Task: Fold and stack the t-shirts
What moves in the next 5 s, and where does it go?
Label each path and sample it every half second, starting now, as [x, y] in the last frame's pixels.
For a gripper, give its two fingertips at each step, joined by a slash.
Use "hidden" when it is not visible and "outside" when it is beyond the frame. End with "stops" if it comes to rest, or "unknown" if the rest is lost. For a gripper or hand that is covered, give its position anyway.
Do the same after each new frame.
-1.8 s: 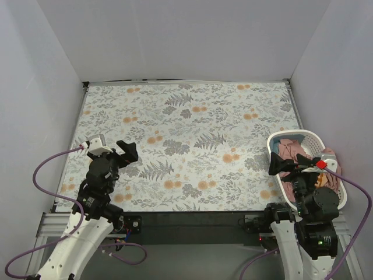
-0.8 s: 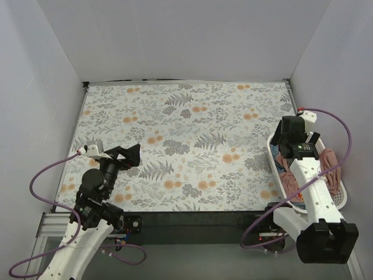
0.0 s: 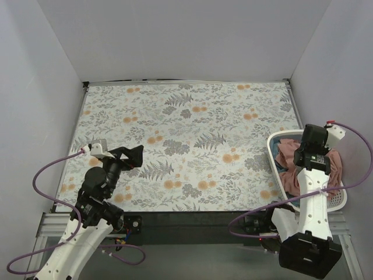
pink t-shirt: [306, 166] [287, 112] [188, 132] [180, 130] [180, 129] [180, 129] [184, 128] [174, 130] [164, 132] stops
robot's left gripper: [124, 147]/[143, 145] [126, 148]/[146, 145] [125, 148]/[144, 145] [131, 156]/[148, 149] [143, 155]/[157, 145] [149, 152]/[161, 143] [145, 136]/[146, 135] [139, 95]/[141, 94] [124, 127]/[125, 126] [123, 139]/[124, 138] [124, 141]/[125, 140]
robot's right gripper: [310, 155]/[310, 155] [300, 85]/[300, 85] [191, 107]/[211, 99] [216, 144]/[228, 141] [208, 140]/[220, 137] [205, 136]/[216, 134] [217, 137]/[217, 137] [225, 140]/[227, 139] [215, 163]/[226, 159] [168, 144]/[177, 138] [164, 157]/[171, 150]

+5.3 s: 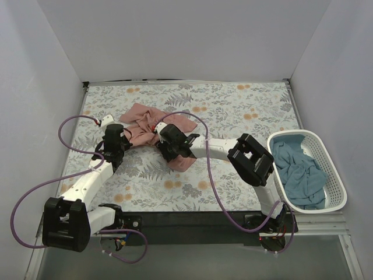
pink t-shirt: [161, 134] [159, 127] [177, 103] [183, 137] [185, 142] [185, 142] [185, 142] [185, 142] [185, 142] [184, 143] [182, 143]
robot's left gripper: [124, 141]/[125, 140] [126, 119]/[127, 118] [141, 59]/[142, 58] [123, 142]/[127, 140] [117, 146]/[125, 141] [120, 153]/[129, 148] [122, 147]/[128, 144] [123, 148]/[127, 146] [123, 148]/[124, 147] [117, 142]/[118, 142] [105, 157]/[106, 156]
robot's right gripper: [164, 157]/[170, 152] [186, 126]/[186, 126] [224, 102]/[224, 102] [232, 146]/[233, 146] [228, 149]/[234, 148] [213, 151]/[218, 150] [214, 159]/[219, 158] [215, 162]/[220, 161] stops

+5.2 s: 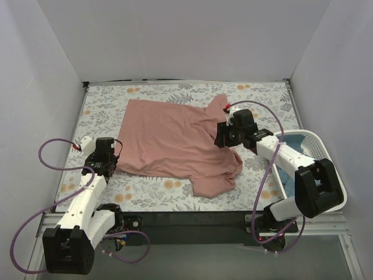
pink t-shirt: [181, 143] [185, 135] [189, 127] [191, 123] [191, 123] [191, 124] [189, 127] [189, 127] [189, 129] [190, 136] [190, 138]
robot's left gripper: [108, 161]/[109, 160] [108, 158]/[109, 157] [115, 142]/[116, 141] [112, 151]/[116, 147] [109, 155]/[116, 146] [114, 151]/[120, 142] [111, 145]/[120, 136] [122, 146]/[129, 140] [122, 159]/[125, 156] [118, 161]/[127, 153] [141, 143]/[154, 139]
robot's right gripper: [215, 142]/[224, 141] [213, 129]/[221, 128] [229, 110]/[229, 110] [233, 100]/[240, 101] [206, 155]/[213, 152] [214, 165]/[222, 163] [228, 161]/[237, 160] [216, 163]/[224, 161] [223, 170]/[232, 169] [229, 177]/[241, 176] [240, 178]/[254, 180]

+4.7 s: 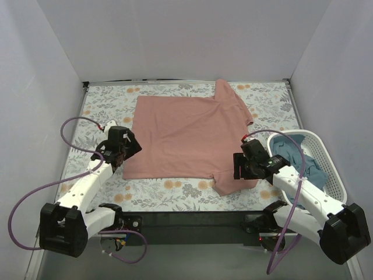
pink t-shirt: [190, 138] [190, 138] [186, 137] [169, 135] stops
robot's left gripper: [126, 153]/[138, 146] [144, 137]/[157, 133] [147, 120]/[158, 117] [119, 124]/[130, 118] [134, 119]/[150, 113] [136, 148]/[152, 145] [134, 148]/[150, 145] [134, 151]/[150, 147] stops
robot's right gripper: [235, 176]/[248, 175] [240, 179]/[254, 181] [239, 178]/[253, 181] [238, 177]/[251, 179] [224, 170]/[234, 173] [223, 175]/[224, 175] [209, 133]/[212, 134] [215, 144]/[220, 145] [209, 158]/[215, 160] [205, 156]/[210, 158] [212, 163]/[212, 163]

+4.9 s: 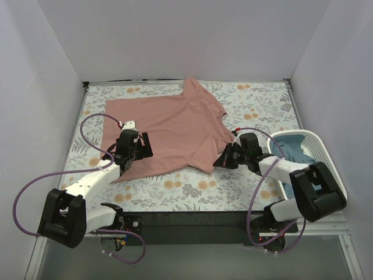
robot's right gripper: [214, 164]/[214, 164] [224, 187]/[227, 187] [234, 169]/[239, 169] [225, 169]/[225, 169] [196, 141]/[198, 141] [208, 148]/[219, 149] [208, 156]/[218, 159] [189, 147]/[197, 148] [183, 142]/[192, 141] [190, 140]/[197, 140] [182, 141]/[188, 138]

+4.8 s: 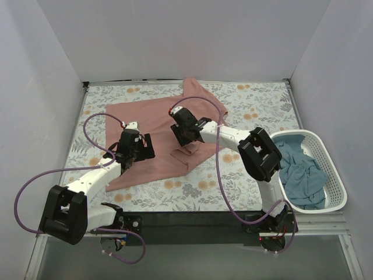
pink t-shirt: [166, 134] [166, 134] [166, 134] [166, 134] [167, 135] [170, 137] [171, 138] stops
robot's left gripper: [138, 155]/[154, 151] [139, 155]/[154, 152] [139, 154]/[155, 151] [139, 154]/[155, 151] [139, 154]/[155, 151] [138, 155]/[154, 152] [137, 156]/[153, 153] [134, 155]/[150, 151] [131, 154]/[148, 150] [124, 155]/[140, 149] [119, 159]/[134, 151]
robot's right gripper: [181, 142]/[188, 138] [185, 145]/[191, 140] [192, 139]/[194, 136] [196, 134]/[196, 134] [218, 149]/[218, 149] [234, 178]/[234, 178] [237, 194]/[242, 191] [209, 183]/[213, 181] [196, 194]/[199, 192] [215, 150]/[219, 149] [231, 135]/[234, 136]

